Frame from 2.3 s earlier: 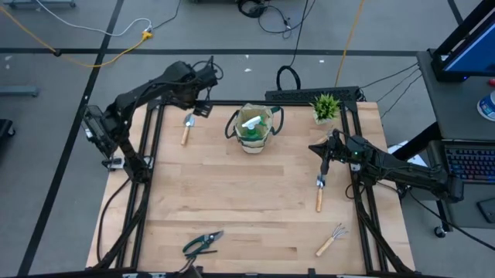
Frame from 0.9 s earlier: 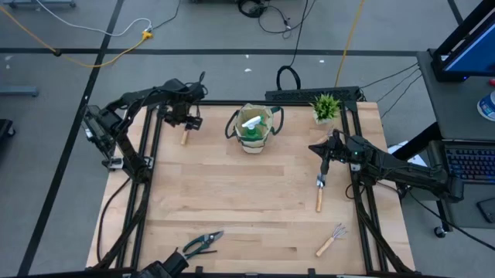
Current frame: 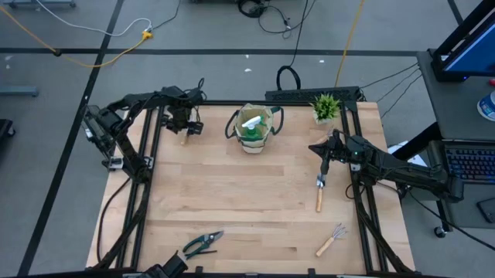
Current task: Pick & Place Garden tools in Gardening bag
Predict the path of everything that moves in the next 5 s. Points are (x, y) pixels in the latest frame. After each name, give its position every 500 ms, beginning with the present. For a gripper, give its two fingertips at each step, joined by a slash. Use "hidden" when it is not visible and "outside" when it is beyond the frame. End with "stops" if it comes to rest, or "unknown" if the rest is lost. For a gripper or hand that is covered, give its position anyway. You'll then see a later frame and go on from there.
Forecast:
wide trowel with wooden handle: (187, 129) (187, 129) (188, 129) (189, 128) (184, 124) (176, 118) (171, 114) (179, 111) (196, 110) (207, 113) (210, 118)
robot's left gripper: (176, 136)/(187, 138) (177, 140)/(187, 143) (180, 141)/(185, 142) (181, 141)/(184, 142) (177, 135)/(180, 136) (172, 131)/(175, 132) (169, 130)/(172, 130) (177, 128)/(180, 128) (202, 126)/(203, 127) (213, 127)/(213, 128) (214, 132)/(213, 134)

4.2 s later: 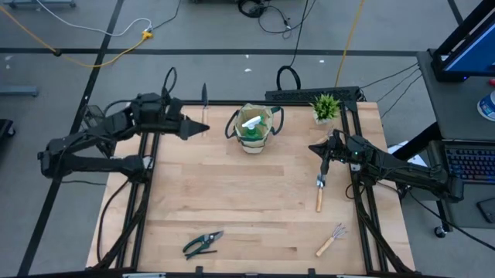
wide trowel with wooden handle: (204, 110) (208, 115) (212, 120) (212, 129) (212, 138) (211, 147) (207, 151) (225, 129) (227, 124) (232, 121) (241, 121)
robot's left gripper: (209, 126)/(210, 127) (213, 131)/(212, 132) (220, 136)/(219, 139) (235, 144)/(234, 149) (237, 145)/(237, 151) (227, 145)/(227, 151) (227, 144)/(228, 151) (236, 134)/(237, 139) (236, 136)/(237, 138) (232, 132)/(234, 135) (237, 126)/(239, 130)
robot's right gripper: (309, 147)/(309, 147) (309, 147)/(309, 147) (309, 147)/(309, 147) (309, 147)/(309, 147) (309, 147)/(309, 147) (309, 147)/(309, 147) (309, 147)/(309, 147) (309, 147)/(309, 147) (309, 138)/(309, 138) (312, 129)/(313, 128) (312, 129)/(312, 126)

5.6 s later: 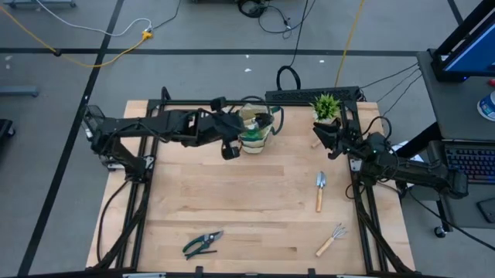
wide trowel with wooden handle: (251, 121) (252, 116) (253, 113) (252, 114) (251, 115) (257, 121) (263, 125) (267, 126) (270, 128) (273, 128) (276, 127)
robot's left gripper: (241, 120)/(242, 125) (239, 107)/(239, 111) (240, 94)/(239, 98) (245, 93)/(243, 96) (248, 101)/(246, 102) (254, 107)/(251, 108) (260, 108)/(258, 110) (268, 110)/(265, 111) (270, 113)/(267, 114) stops
robot's right gripper: (313, 127)/(313, 122) (306, 118)/(308, 111) (299, 113)/(302, 104) (292, 108)/(296, 96) (279, 110)/(282, 97) (267, 114)/(268, 102) (266, 121)/(269, 110) (267, 123)/(270, 112) (265, 126)/(267, 115) (266, 124)/(267, 118) (267, 123)/(267, 121)

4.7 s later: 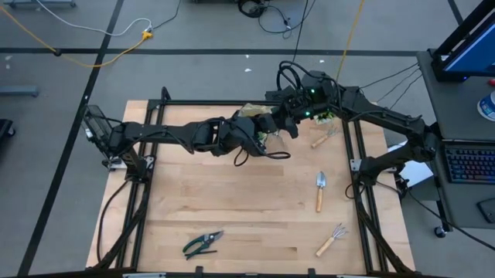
wide trowel with wooden handle: (275, 127) (278, 127) (277, 126) (278, 123) (283, 112) (291, 99) (296, 91) (295, 85) (292, 82) (288, 93) (295, 103)
robot's left gripper: (272, 115)/(269, 116) (273, 116)/(270, 117) (273, 113)/(268, 116) (255, 90)/(252, 96) (217, 81)/(220, 90) (191, 87)/(196, 95) (183, 94)/(189, 101) (189, 109)/(194, 116) (199, 116)/(204, 121) stops
robot's right gripper: (266, 124)/(267, 120) (267, 123)/(267, 121) (267, 122)/(267, 120) (268, 119)/(269, 117) (274, 107)/(275, 106) (284, 93)/(285, 91) (289, 85)/(290, 83) (288, 78)/(289, 76) (287, 75)/(287, 72) (282, 87)/(281, 85) (295, 94)/(292, 92)

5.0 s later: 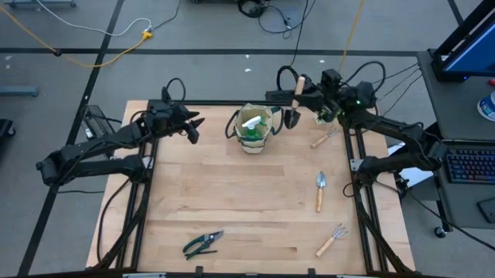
wide trowel with wooden handle: (295, 103) (305, 114) (294, 106) (280, 92) (268, 83) (260, 90) (253, 97) (253, 101) (252, 104) (251, 107) (256, 116)
robot's right gripper: (295, 94)/(292, 92) (306, 106)/(303, 103) (292, 98)/(290, 95) (277, 79)/(278, 78) (263, 70)/(264, 68) (251, 78)/(252, 76) (248, 89)/(249, 88) (247, 95)/(248, 93) (245, 99)/(245, 97) stops

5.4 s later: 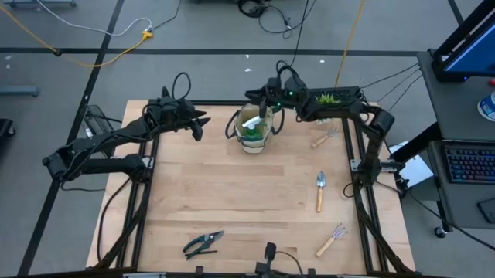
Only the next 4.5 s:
robot's left gripper: (206, 113)/(210, 119) (208, 115)/(211, 120) (210, 118)/(214, 124) (212, 121)/(215, 126) stops
robot's right gripper: (245, 94)/(246, 92) (262, 95)/(262, 95) (284, 113)/(284, 113) (303, 128)/(303, 128) (318, 138)/(318, 138) (320, 143)/(320, 143) (321, 146)/(321, 146) (321, 146)/(321, 143) (319, 148)/(317, 140) (320, 149)/(317, 139)

